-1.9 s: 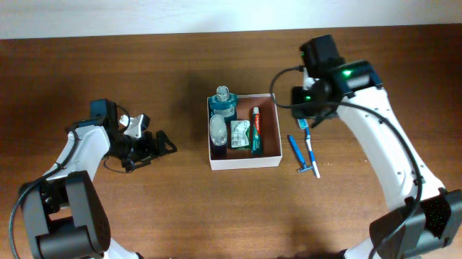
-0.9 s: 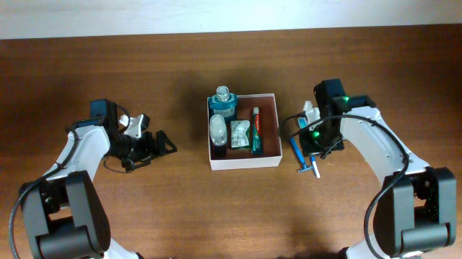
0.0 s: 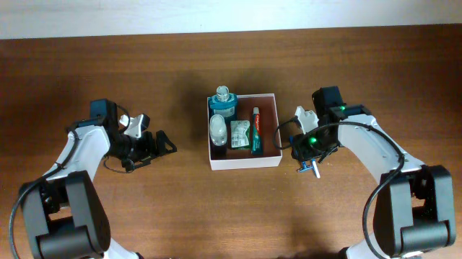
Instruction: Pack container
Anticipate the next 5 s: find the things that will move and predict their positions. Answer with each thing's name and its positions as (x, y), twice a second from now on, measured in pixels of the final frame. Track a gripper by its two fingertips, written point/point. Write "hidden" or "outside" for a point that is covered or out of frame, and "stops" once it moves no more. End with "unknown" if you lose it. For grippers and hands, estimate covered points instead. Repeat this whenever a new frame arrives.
blue razor: (299, 154) (299, 154) (299, 154) (300, 152) (300, 146) (287, 125) (264, 120) (255, 126) (253, 135) stops
robot's right gripper: (293, 156)/(304, 153) (292, 157)/(302, 154) (297, 157)/(302, 155) (300, 157)/(301, 156) (298, 148)/(298, 148) (291, 126)/(291, 126) (258, 123)/(258, 123) (253, 127)/(255, 127) (253, 128)/(255, 128) (273, 114)/(274, 114) (315, 120)/(319, 120)

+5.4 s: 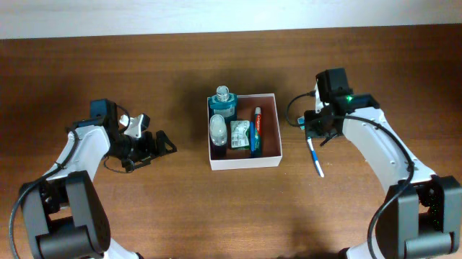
blue and white toothbrush: (310, 147) (310, 147) (310, 147) (310, 147) (310, 147) (310, 147) (310, 147) (305, 140) (302, 137) stops
robot's right gripper: (313, 128)/(320, 128) (309, 140)/(320, 139) (308, 143)/(319, 142) (305, 146)/(315, 145) (305, 147)/(314, 147) (306, 149)/(313, 148) (310, 150)/(310, 150) (312, 122)/(312, 122) (298, 118)/(298, 117) (289, 117)/(324, 117) (303, 124)/(321, 126)

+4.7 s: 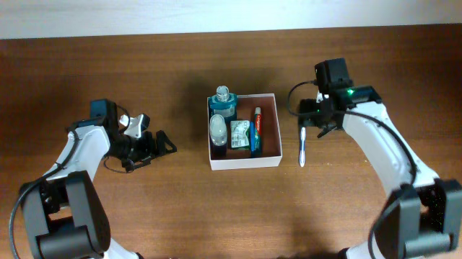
blue and white toothbrush: (302, 137) (302, 137) (302, 137) (303, 137) (304, 136) (309, 133) (302, 120) (280, 116) (265, 120) (262, 127) (261, 127)
robot's right gripper: (303, 117)/(328, 120) (302, 125)/(318, 126) (299, 122)/(311, 124) (299, 126)/(308, 127) (302, 128)/(304, 128) (304, 129)/(304, 129) (303, 105)/(303, 105) (269, 103)/(269, 103) (261, 111)/(261, 111) (260, 117)/(260, 117) (259, 118)/(259, 118)

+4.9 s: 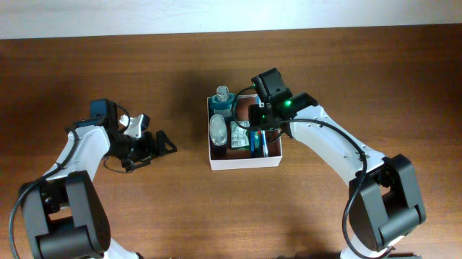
robot's right gripper: (259, 118)/(259, 118) (258, 119)/(259, 119) (257, 117)/(266, 116) (307, 113)/(322, 110) (354, 203)/(399, 189) (360, 229)/(406, 216) (368, 202)/(415, 192) (329, 147)/(373, 136) (326, 152)/(366, 147) (322, 155)/(360, 152) (319, 159)/(358, 154)

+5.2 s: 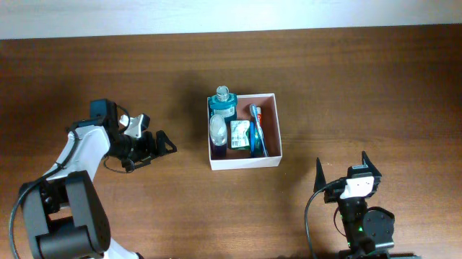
robot's left gripper: (151, 162)/(176, 150) (151, 162)/(176, 150) (150, 159)/(175, 147) (133, 135)/(165, 132) (113, 152)/(159, 164) (121, 192)/(169, 214) (127, 218)/(174, 241) (135, 216)/(178, 235) (139, 187)/(178, 203) (117, 156)/(161, 163) (115, 163)/(156, 163)

